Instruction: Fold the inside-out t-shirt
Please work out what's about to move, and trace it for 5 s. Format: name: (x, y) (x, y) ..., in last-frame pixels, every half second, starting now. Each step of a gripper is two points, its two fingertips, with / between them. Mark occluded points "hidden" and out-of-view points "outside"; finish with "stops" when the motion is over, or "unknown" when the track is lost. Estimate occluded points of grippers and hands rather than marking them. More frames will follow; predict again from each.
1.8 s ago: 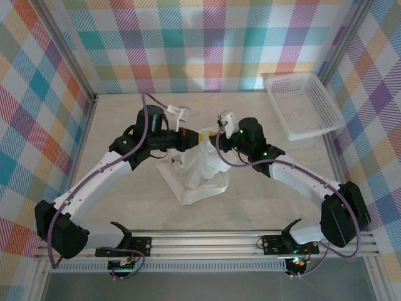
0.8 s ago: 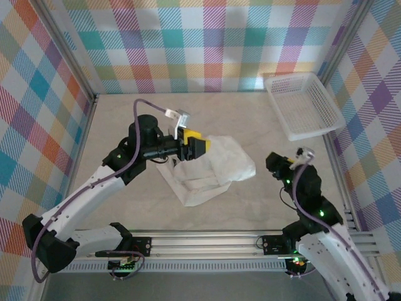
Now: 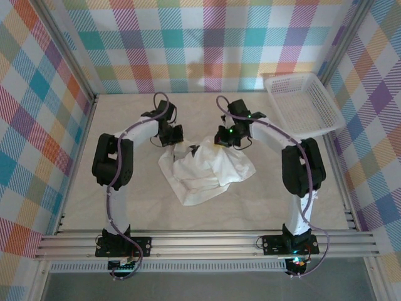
white t-shirt: (204, 169) (201, 160) (198, 152) (198, 151) (199, 152) (201, 153) (202, 155) stops
robot's left gripper: (179, 141)/(180, 141) (174, 118)/(176, 118) (172, 146)/(185, 145) (202, 158)/(208, 158) (195, 128)/(196, 128) (196, 149)/(198, 148) (182, 153)/(193, 153) (174, 177)/(188, 177) (184, 144)/(202, 148) (207, 143)/(207, 143) (204, 141)/(204, 141)
robot's right gripper: (216, 143)/(216, 143) (221, 134)/(225, 133) (215, 142)/(226, 142) (225, 155)/(225, 155) (243, 169)/(248, 170) (208, 150)/(218, 144) (206, 156)/(206, 156) (212, 145)/(212, 145) (209, 128)/(209, 128) (216, 119)/(216, 119) (222, 138)/(230, 136)

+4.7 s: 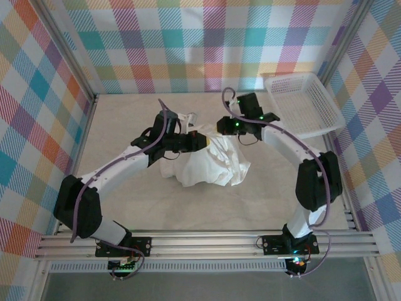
robot's left gripper: (208, 142)/(208, 142) (204, 142)/(205, 142) (194, 131)/(194, 131) (169, 138)/(179, 136) (186, 146)/(196, 146) (202, 131)/(202, 131) (203, 130)/(203, 130) (195, 134)/(195, 134) (172, 145)/(182, 146) (189, 143)/(199, 148) (193, 134)/(193, 134)
robot's right gripper: (218, 127)/(219, 127) (216, 152)/(226, 144) (202, 143)/(202, 143) (207, 134)/(207, 134) (206, 134)/(206, 134) (224, 127)/(225, 127) (222, 141)/(231, 136) (203, 150)/(203, 150) (207, 151)/(207, 151) (204, 153)/(204, 153) (204, 162)/(206, 159)

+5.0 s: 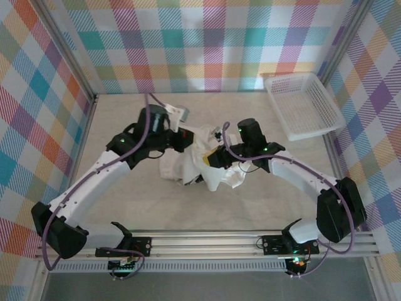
robot's left gripper: (193, 135)/(193, 135) (197, 135)/(197, 135) (184, 136)/(184, 136) (179, 130)/(182, 130) (189, 147)/(196, 145) (187, 148)/(187, 148) (174, 157)/(181, 156) (189, 134)/(202, 141) (188, 132)/(189, 132) (195, 132)/(196, 132) (195, 132)/(195, 132)
robot's right gripper: (204, 161)/(206, 159) (202, 154)/(210, 144) (194, 146)/(195, 146) (193, 141)/(193, 141) (195, 134)/(195, 134) (200, 133)/(200, 133) (209, 132)/(209, 132) (203, 133)/(203, 133) (203, 136)/(205, 137) (213, 158)/(223, 152) (202, 146)/(211, 140)

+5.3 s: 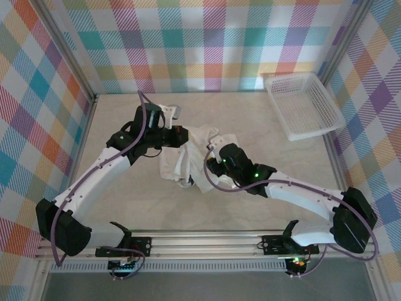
white t-shirt: (198, 157) (198, 157) (200, 158) (201, 159) (202, 159) (202, 159) (201, 156) (203, 154) (207, 155) stops
robot's left gripper: (188, 134)/(188, 134) (166, 139)/(167, 139) (150, 155)/(159, 151) (183, 163)/(193, 164) (183, 162)/(191, 168) (184, 164)/(184, 164) (161, 140)/(161, 140) (156, 150)/(156, 150) (166, 175)/(170, 175) (151, 156)/(158, 156) (126, 160)/(135, 158)
robot's right gripper: (208, 157)/(217, 151) (210, 166)/(218, 161) (201, 166)/(207, 160) (201, 167)/(208, 161) (204, 166)/(211, 161) (205, 167)/(213, 161) (204, 165)/(207, 164) (224, 153)/(224, 153) (235, 161)/(238, 159) (202, 152)/(206, 139) (173, 174)/(172, 163)

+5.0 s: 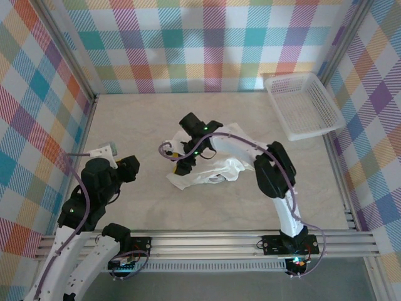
white t-shirt: (209, 156) (211, 154) (212, 152) (213, 141) (213, 117) (218, 101) (233, 127) (218, 177) (215, 174) (213, 141) (211, 109)
robot's left gripper: (126, 159)/(134, 157) (127, 162)/(135, 160) (142, 154)/(151, 151) (166, 150)/(176, 146) (169, 139)/(169, 139) (97, 66)/(97, 66) (101, 95)/(101, 95) (134, 148)/(142, 141) (179, 127)/(195, 127) (192, 124)/(192, 124) (113, 58)/(113, 58)
robot's right gripper: (174, 173)/(172, 162) (170, 181)/(169, 177) (192, 131)/(192, 131) (236, 112)/(237, 112) (258, 76)/(258, 76) (297, 35)/(297, 35) (346, 21)/(346, 21) (272, 101)/(273, 101) (264, 108)/(265, 108) (266, 103)/(266, 104) (312, 31)/(312, 32)

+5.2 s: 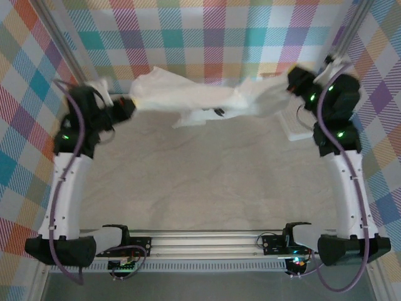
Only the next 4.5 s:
white t-shirt: (210, 97) (206, 131) (206, 138) (207, 136) (208, 133) (212, 138) stops
robot's left gripper: (134, 103)/(134, 103) (150, 167)/(158, 163) (152, 145)/(163, 143) (157, 139)/(166, 138) (153, 139)/(154, 139) (144, 145)/(150, 144) (167, 143)/(174, 143) (166, 140)/(169, 141) (167, 141)/(172, 143) (165, 141)/(167, 141)
robot's right gripper: (293, 66)/(293, 66) (259, 142)/(259, 142) (257, 139)/(257, 139) (257, 140)/(257, 140) (274, 133)/(274, 133) (283, 134)/(283, 135) (278, 139)/(278, 139) stops

